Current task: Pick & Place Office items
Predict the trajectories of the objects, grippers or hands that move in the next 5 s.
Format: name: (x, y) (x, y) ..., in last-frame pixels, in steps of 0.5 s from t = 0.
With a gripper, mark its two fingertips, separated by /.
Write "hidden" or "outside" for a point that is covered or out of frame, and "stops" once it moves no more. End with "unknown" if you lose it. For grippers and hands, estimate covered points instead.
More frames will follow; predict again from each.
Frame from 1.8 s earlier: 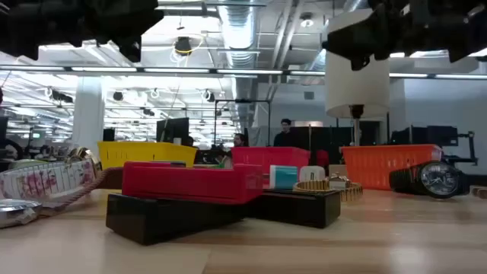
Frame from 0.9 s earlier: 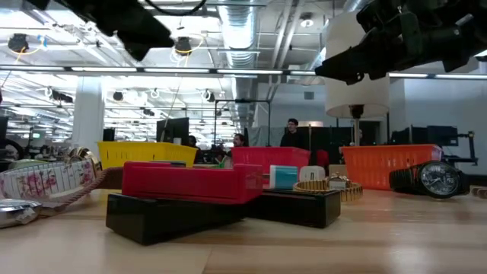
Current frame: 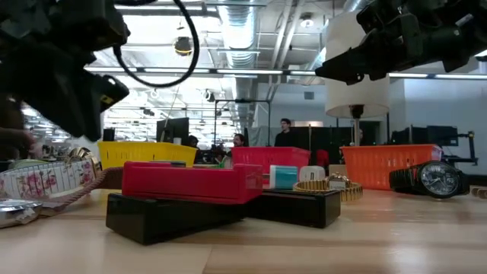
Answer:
floral band watch: (47, 180) (46, 180) (124, 112) hidden hidden hidden hidden hidden hidden hidden hidden
robot's left gripper: (94, 142)/(80, 139) (83, 176)/(69, 176) (146, 103)/(144, 103) (179, 106)/(179, 107) (169, 147)/(169, 148) (167, 156)/(166, 158) (169, 147)/(170, 151) (179, 98)/(182, 98) (181, 94)/(183, 93) stops
robot's right gripper: (321, 66)/(314, 72) (321, 66)/(314, 72) (321, 65)/(314, 71) (321, 66)/(314, 71) (322, 66)/(315, 73) (321, 65)/(314, 71) (307, 84)/(299, 90) (287, 129)/(276, 132) (284, 177)/(274, 174) (285, 193)/(276, 188) (277, 187)/(272, 184)

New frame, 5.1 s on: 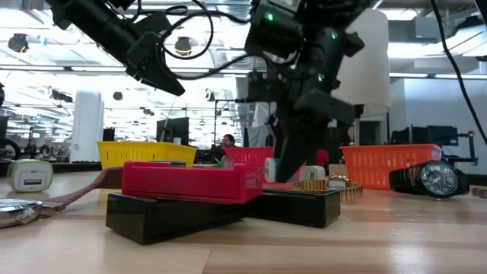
teal and white charger: (279, 170) (257, 114) (279, 113) (290, 101) (275, 110) (264, 118) (269, 125) (274, 131) (276, 140) (272, 136) hidden
robot's left gripper: (181, 94)/(183, 93) (181, 94)/(183, 93) (181, 94)/(183, 93) (180, 96)/(182, 95) (177, 105)/(179, 104) (182, 99)/(184, 97) stops
robot's right gripper: (277, 181)/(272, 178) (256, 121)/(252, 120) (279, 118)/(276, 116) (285, 102)/(284, 100) (269, 114)/(270, 113) (260, 129)/(262, 127) (264, 131)/(265, 130) (268, 136)/(270, 135) (269, 143)/(271, 142) (263, 139)/(267, 139) (263, 149)/(267, 149)

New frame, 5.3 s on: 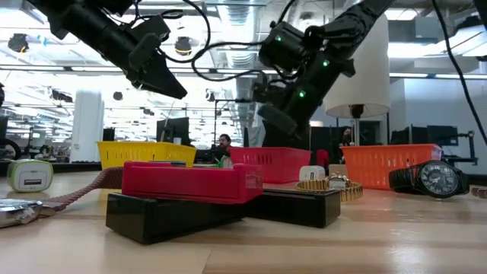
robot's left gripper: (183, 97)/(186, 95) (183, 97)/(186, 95) (183, 97)/(186, 95) (183, 97)/(186, 95) (185, 95)/(188, 92) (186, 93)/(189, 90) (189, 89)/(192, 86) (189, 88)/(192, 85) (189, 88)/(193, 84) (190, 87)/(193, 84) (196, 77)/(200, 72)
robot's right gripper: (257, 160)/(262, 159) (258, 160)/(264, 158) (259, 145)/(264, 144) (272, 129)/(274, 129) (303, 120)/(302, 125) (317, 156)/(313, 159) (317, 200)/(314, 197) (320, 164)/(316, 166) (390, 155)/(375, 156) outside (483, 114)/(457, 118)

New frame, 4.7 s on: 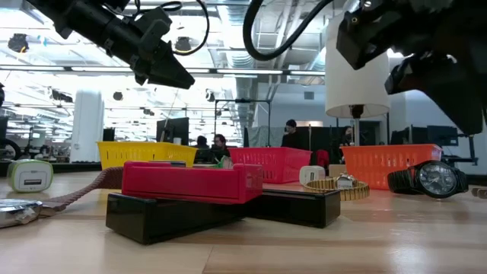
black power bank: (285, 206) (285, 206) (285, 206) (285, 206) (285, 206) (278, 205) (277, 206) (272, 206) (271, 205) (315, 195) (367, 101)
robot's left gripper: (190, 87)/(194, 83) (196, 78)/(200, 72) (198, 73)/(200, 66) (196, 39)/(195, 25) (186, 12)/outside (185, 4)/outside outside outside stops
robot's right gripper: outside/(481, 138) (464, 88)/(442, 97) (409, 60)/(396, 79) (339, 87)/(327, 109) (281, 145)/(287, 155) (289, 200)/(298, 193) (282, 212)/(292, 207) (292, 224)/(297, 212) (302, 224)/(305, 214) (336, 214)/(332, 201) (387, 82)/(387, 78)

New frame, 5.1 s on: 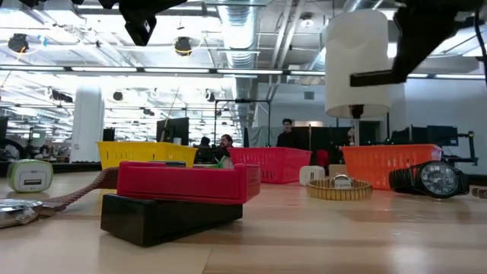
black power bank: (378, 78) (384, 138) hidden hidden hidden hidden hidden hidden hidden hidden hidden
yellow basket: (147, 160) (147, 160) (147, 160) (147, 160) (147, 160) (147, 160) (147, 160) (147, 160) (147, 160) (145, 160) (136, 160)
robot's left gripper: outside outside outside (205, 10)/outside outside outside (242, 32)/(240, 17) (229, 110)/(228, 104) (223, 148)/(219, 148) (191, 145)/(188, 146) (182, 145)/(179, 148)
robot's right gripper: (393, 84)/(393, 81) (393, 143)/(394, 139) (401, 168)/(402, 165) (397, 159)/(398, 158) (350, 53)/(340, 65) (365, 64)/(354, 73) (346, 56)/(339, 63) (341, 65)/(334, 71) stops

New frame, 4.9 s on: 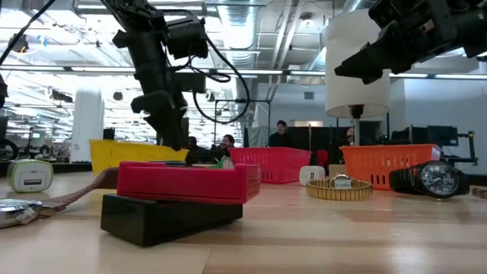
green watch: (211, 168) (211, 168) (211, 168) (211, 169) (209, 159) (180, 131) (145, 127) (139, 141) hidden hidden hidden
robot's left gripper: (181, 147)/(178, 150) (201, 124)/(198, 123) (209, 157)/(205, 159) (211, 172)/(207, 174) (210, 170)/(210, 170) (189, 97)/(188, 97) (150, 133)/(150, 133) (151, 141)/(152, 141) (151, 141)/(151, 141) (165, 123)/(166, 122) (190, 70)/(186, 57)

